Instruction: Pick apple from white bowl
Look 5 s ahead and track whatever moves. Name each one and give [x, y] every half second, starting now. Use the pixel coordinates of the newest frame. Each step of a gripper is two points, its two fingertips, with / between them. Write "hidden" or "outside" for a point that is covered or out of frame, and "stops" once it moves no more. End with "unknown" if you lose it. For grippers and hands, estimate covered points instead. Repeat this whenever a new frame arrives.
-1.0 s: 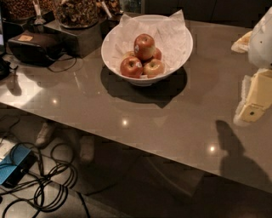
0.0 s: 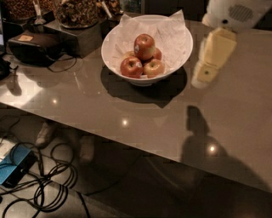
yellow-fingered robot gripper: [198, 85]/[204, 21] [170, 55]/[184, 3] [158, 43]/[175, 0] [155, 40]/[172, 0] [148, 37]/[167, 0] [145, 39]/[164, 3] [143, 42]/[163, 5] [142, 44]/[162, 8] [139, 47]/[159, 12] [137, 49]/[157, 15] [138, 50]/[157, 17]

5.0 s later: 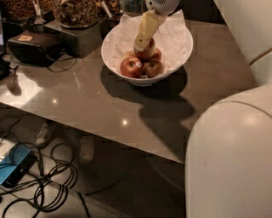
red apple with sticker: [144, 47] [144, 47] [144, 47] [144, 47] [144, 47] [144, 47] [144, 47] [144, 47] [143, 46] [138, 36] [135, 27]
yellow-fingered robot gripper: [138, 50]/[157, 17] [136, 49]/[155, 17] [135, 49]/[153, 18] [135, 51]/[153, 20] [134, 55]/[153, 25] [134, 57]/[152, 27] [135, 56]/[150, 33] [136, 54]/[148, 38] [135, 54]/[147, 38] [129, 43]/[142, 27] [126, 34]/[139, 19]

